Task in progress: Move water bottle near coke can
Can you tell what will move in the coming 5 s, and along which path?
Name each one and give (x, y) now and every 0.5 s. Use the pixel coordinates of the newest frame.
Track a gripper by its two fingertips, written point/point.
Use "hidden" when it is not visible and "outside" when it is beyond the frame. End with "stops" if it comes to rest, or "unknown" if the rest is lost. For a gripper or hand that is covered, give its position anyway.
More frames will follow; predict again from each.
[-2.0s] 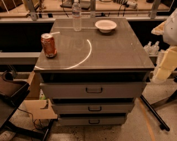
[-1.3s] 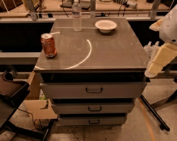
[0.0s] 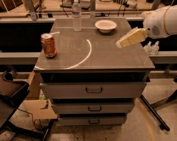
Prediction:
robot gripper: (118, 45)/(121, 40) (114, 44)/(118, 38) (106, 40)/(110, 35) (102, 29)/(106, 25) (98, 19)/(102, 15) (92, 17)/(96, 14) (86, 14)/(90, 11) (81, 13)/(85, 10) (76, 14)/(80, 10) (73, 15)/(77, 11) (71, 15)/(75, 12)

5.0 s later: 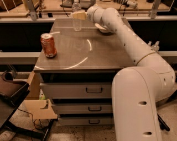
clear plastic water bottle: (77, 16) (77, 16) (77, 16) (77, 16) (77, 16) (77, 15) (76, 15) (76, 14) (77, 10) (78, 5) (79, 1)
robot gripper: (71, 15)/(75, 12) (70, 16)/(75, 13) (69, 16)/(74, 13) (68, 15)/(73, 12) (69, 14)/(73, 11) (70, 13)/(74, 10) (71, 12)/(74, 10) (70, 11)/(73, 8) outside outside outside

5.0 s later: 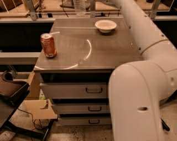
clear plastic water bottle: (79, 1) (84, 0) (89, 0) (83, 13) (76, 32) (74, 38) (73, 38) (73, 36) (73, 29) (73, 25) (72, 26)
robot gripper: outside outside outside (74, 8)/(82, 5) (67, 28)/(76, 21) (65, 34)/(75, 27) (64, 35)/(74, 29) (64, 33)/(74, 26) (64, 27)/(75, 20) (64, 23)/(76, 15) (63, 23)/(76, 16)

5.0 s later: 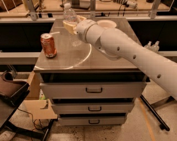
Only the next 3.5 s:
clear plastic water bottle: (72, 26) (71, 28) (71, 33) (68, 36) (67, 37) stops
robot gripper: (63, 23)/(76, 16) (62, 24)/(75, 19) (62, 28)/(75, 24) (60, 32)/(72, 27) (59, 33)/(72, 28) (60, 34)/(73, 29) stops

